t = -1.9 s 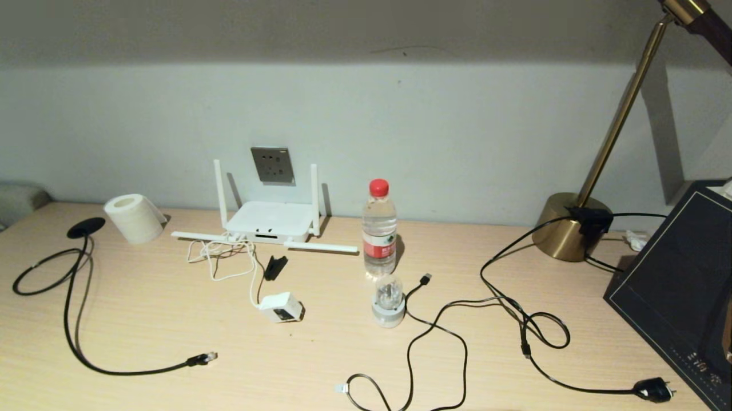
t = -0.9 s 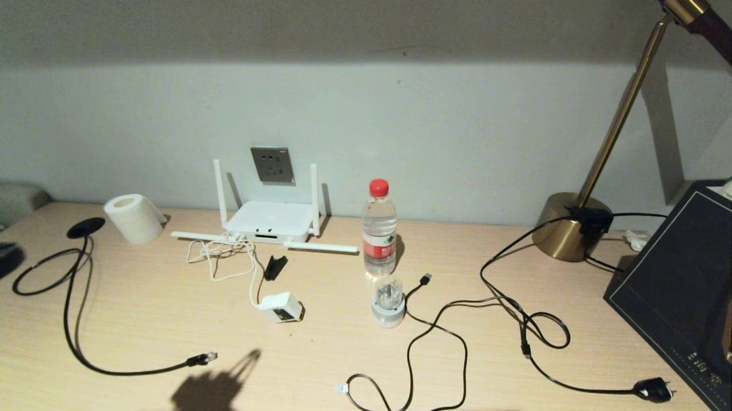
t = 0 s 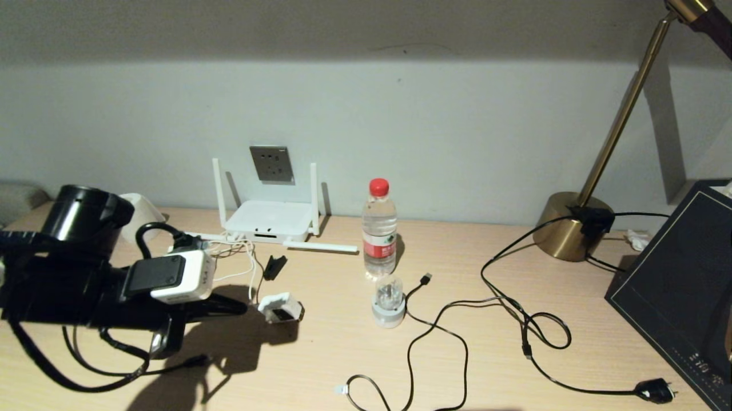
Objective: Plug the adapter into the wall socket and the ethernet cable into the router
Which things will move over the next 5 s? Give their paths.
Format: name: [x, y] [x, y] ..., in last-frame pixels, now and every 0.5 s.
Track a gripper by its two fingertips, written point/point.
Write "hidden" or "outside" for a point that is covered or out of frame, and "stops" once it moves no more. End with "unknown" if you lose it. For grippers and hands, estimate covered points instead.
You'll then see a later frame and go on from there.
white power adapter: [281, 307] [281, 307] [281, 307] [281, 307] [281, 307] [282, 307] [283, 307] [285, 301] [270, 264] [226, 188] [222, 184]
robot's left gripper: [242, 308]/[242, 310] [263, 287]/[257, 314] [280, 265]/[268, 311] [282, 270]/[267, 322] [287, 278]/[271, 332] [291, 282]/[276, 335] [295, 292]/[285, 326] [290, 304]/[286, 318] [289, 266]/[291, 280] [222, 200]/[233, 202] [219, 176]/[232, 177]

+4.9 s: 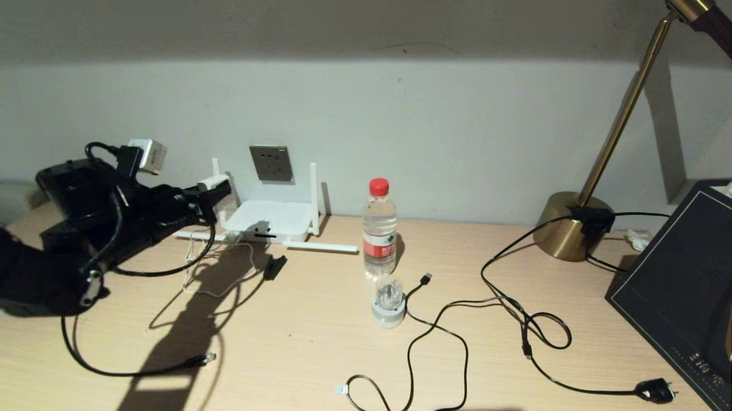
white power adapter: [215, 186] [241, 176] [254, 173] [258, 172] [257, 170] [257, 168] [259, 168] stops
robot's left gripper: [216, 189]/[228, 190] [241, 174]/[253, 175] [255, 172]/[266, 173] [258, 170]/[269, 171] [257, 168]/[268, 169] [258, 167]/[268, 168] [260, 165]/[271, 166] [261, 164]/[272, 164] [266, 159]/[277, 160] stops

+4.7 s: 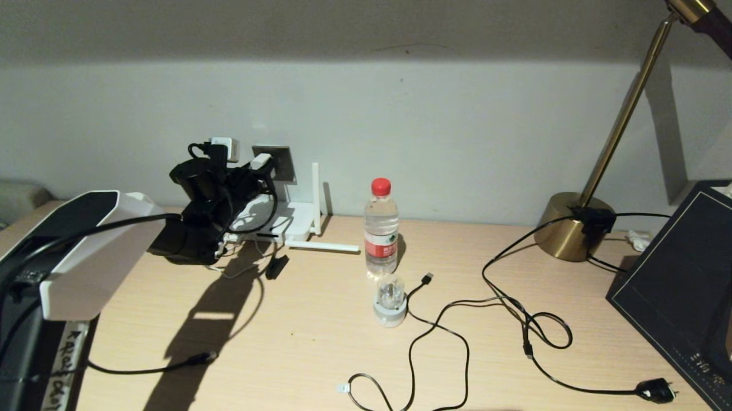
robot's left gripper: [264, 157]/[275, 158] [264, 157]/[275, 158] [267, 162]/[278, 163] [269, 167]/[279, 168] stops

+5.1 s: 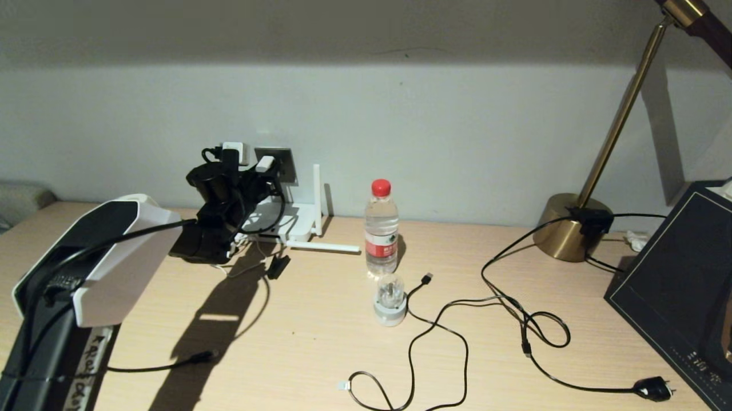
white power adapter: [265, 167] [266, 167] [266, 167] [267, 167] [269, 168] [276, 179] [282, 198] stops
robot's left gripper: [272, 170]/[283, 171] [271, 171]/[282, 171] [273, 170]/[284, 171] [277, 170]/[288, 171] [274, 169]/[293, 170] [269, 168]/[298, 170] [271, 189]/[305, 196] [269, 193]/[300, 200] [282, 204]/[283, 204] [287, 209]/[288, 209] [276, 200]/[293, 205]

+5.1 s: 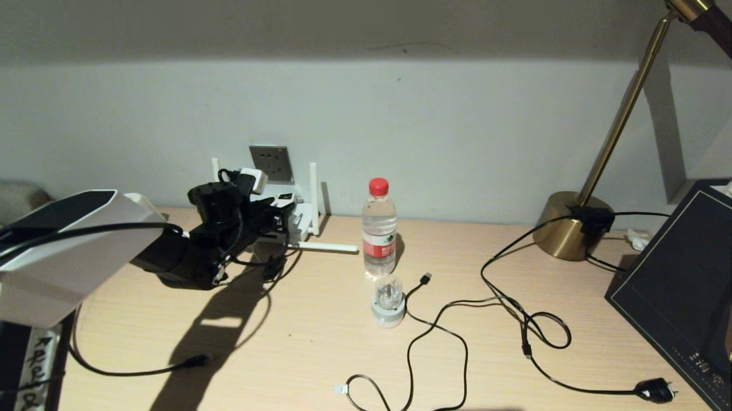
white power adapter: [284, 203] [284, 203] [285, 203] [287, 203] [285, 205] [266, 228] [247, 255] [242, 179] [278, 164] [350, 146] [435, 176]
robot's left gripper: [275, 200]/[295, 205] [269, 202]/[301, 209] [272, 201]/[299, 207] [279, 205]/[294, 209] [275, 207]/[291, 211] [251, 230]/[269, 236] [222, 265]/[243, 273] [216, 178]/[239, 193] [256, 164]/[274, 184] [330, 139]/[345, 165] [411, 172]/[422, 207]
robot's right gripper: outside outside outside outside outside outside outside outside outside outside [613, 234]/[610, 234]

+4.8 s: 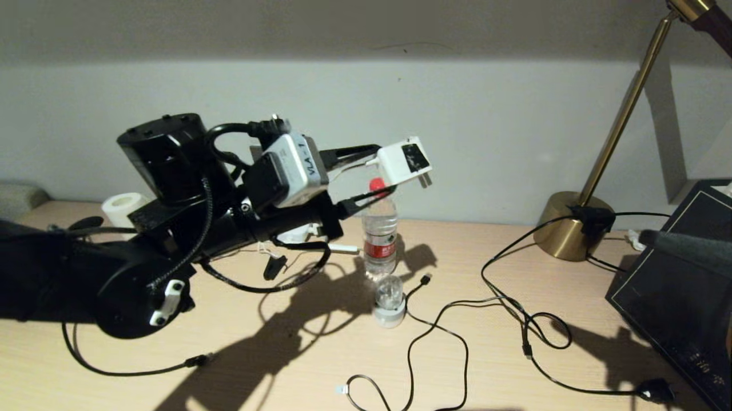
white power adapter: [404, 161] [481, 200] [541, 207] [578, 227] [588, 241] [600, 244] [613, 240] [626, 235] [640, 239] [640, 227] [621, 219]
robot's left gripper: [383, 155]/[396, 187] [453, 185]/[463, 227] [509, 185]/[519, 242] [541, 206]/[551, 271] [547, 212]/[557, 282] [559, 216]/[570, 287] [570, 210]/[581, 280] [581, 202]/[592, 274] [588, 185]/[605, 290] [523, 168]/[569, 330] [443, 132]/[518, 317]
robot's right gripper: [647, 234]/[647, 234] [615, 240]/[601, 237] [661, 250]/[600, 224] [646, 232]/[582, 205] [672, 244]/[581, 206] [719, 249]/[587, 206] [717, 254]/[586, 209] [655, 241]/[614, 226] [660, 251]/[619, 236] [678, 215]/[641, 205] [632, 237]/[616, 218]

